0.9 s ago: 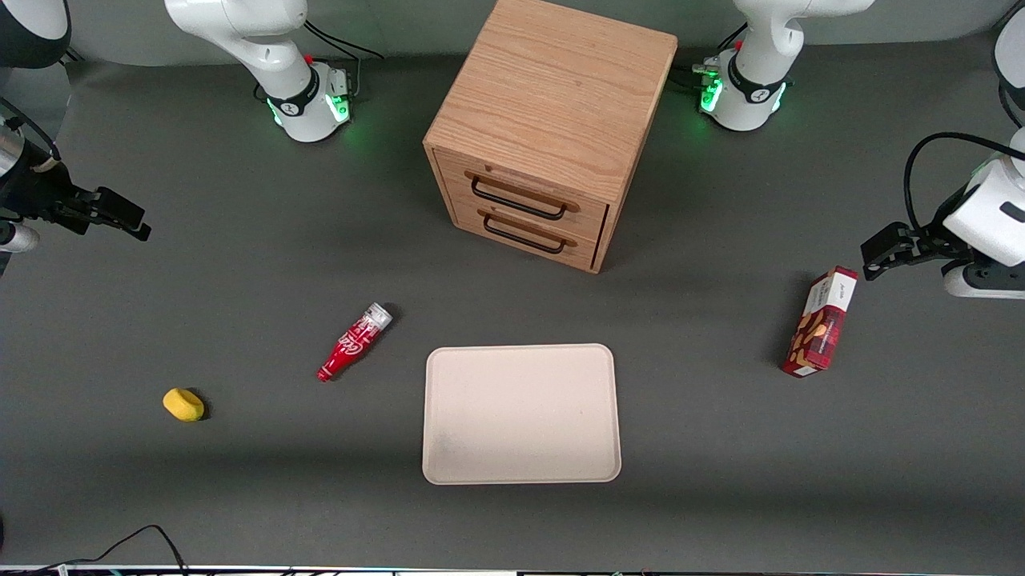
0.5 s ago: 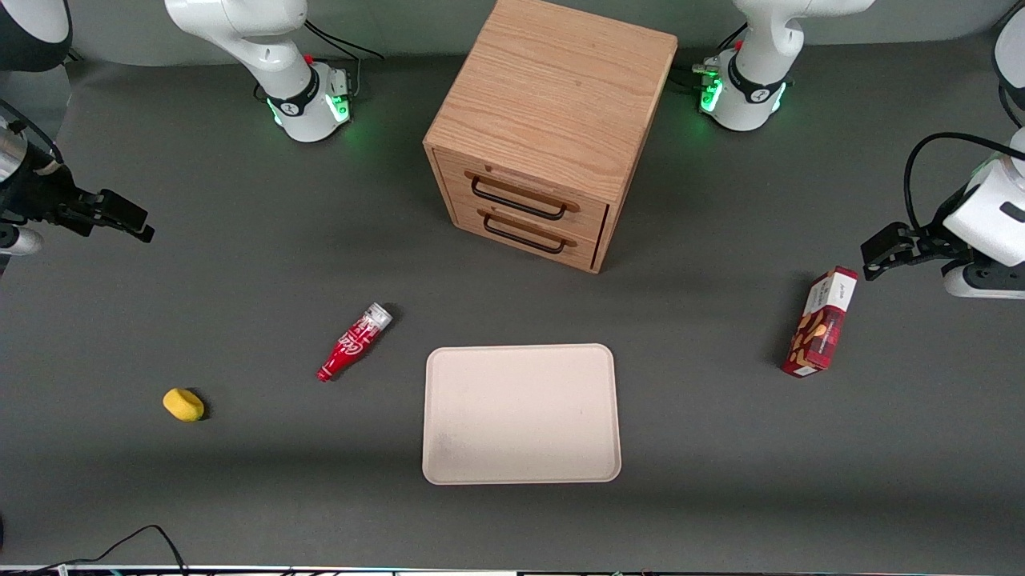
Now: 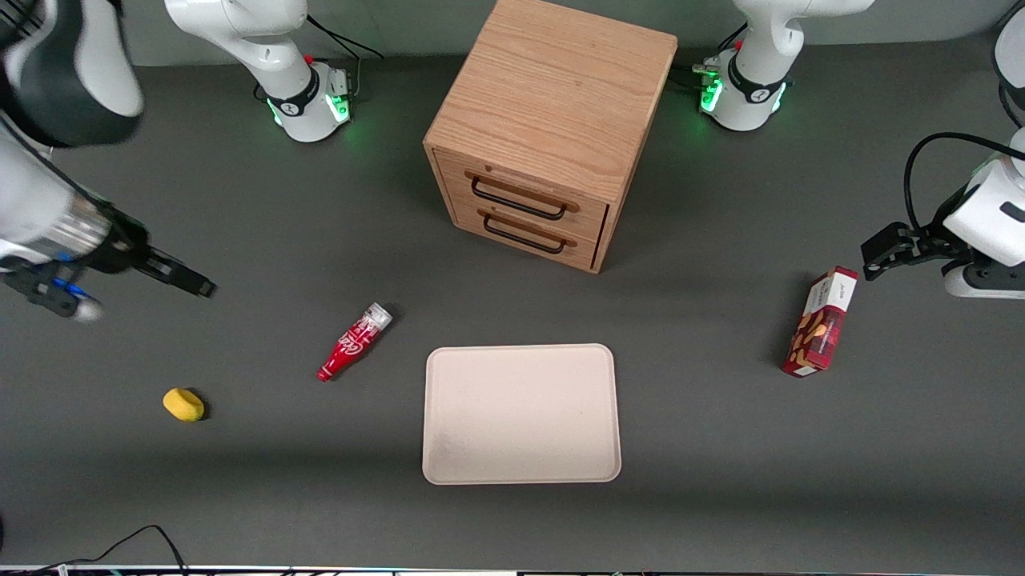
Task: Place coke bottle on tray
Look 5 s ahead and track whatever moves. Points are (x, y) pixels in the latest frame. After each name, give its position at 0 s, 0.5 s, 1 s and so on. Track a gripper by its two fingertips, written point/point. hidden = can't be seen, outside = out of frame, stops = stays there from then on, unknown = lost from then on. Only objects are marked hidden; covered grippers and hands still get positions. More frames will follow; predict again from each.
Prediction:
red coke bottle: (356, 341) (356, 341) (356, 341) (356, 341) (356, 341) (356, 342) (352, 345) (355, 357) (388, 378) (424, 397) (435, 401)
gripper: (170, 269)/(211, 291) (278, 320)/(306, 354) (329, 328)/(353, 363) (343, 330)/(366, 360) (348, 328)/(368, 353) (352, 331)/(367, 350) (349, 334)/(365, 353) (336, 347)/(358, 362) (379, 372)/(407, 379) (411, 396)/(439, 399) (420, 400)/(447, 402)

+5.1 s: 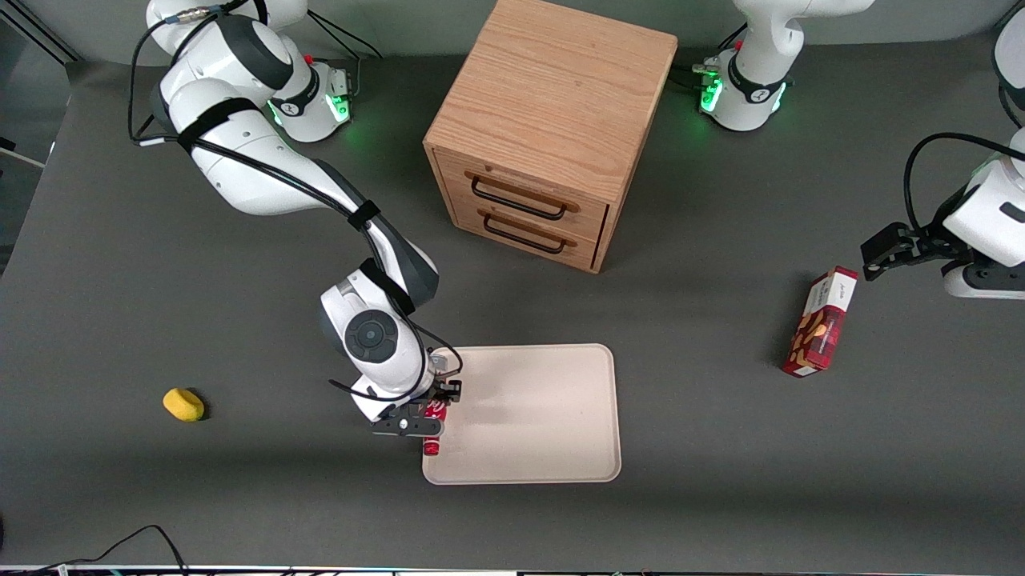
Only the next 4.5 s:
gripper: (422, 400)/(448, 401) (427, 400)/(453, 401) (428, 400)/(454, 401) (425, 401)/(463, 402) (423, 401)/(466, 401) (424, 401)/(467, 402) (416, 404)/(462, 403) (353, 382)/(403, 384) (192, 308)/(249, 313) (72, 206)/(133, 209)

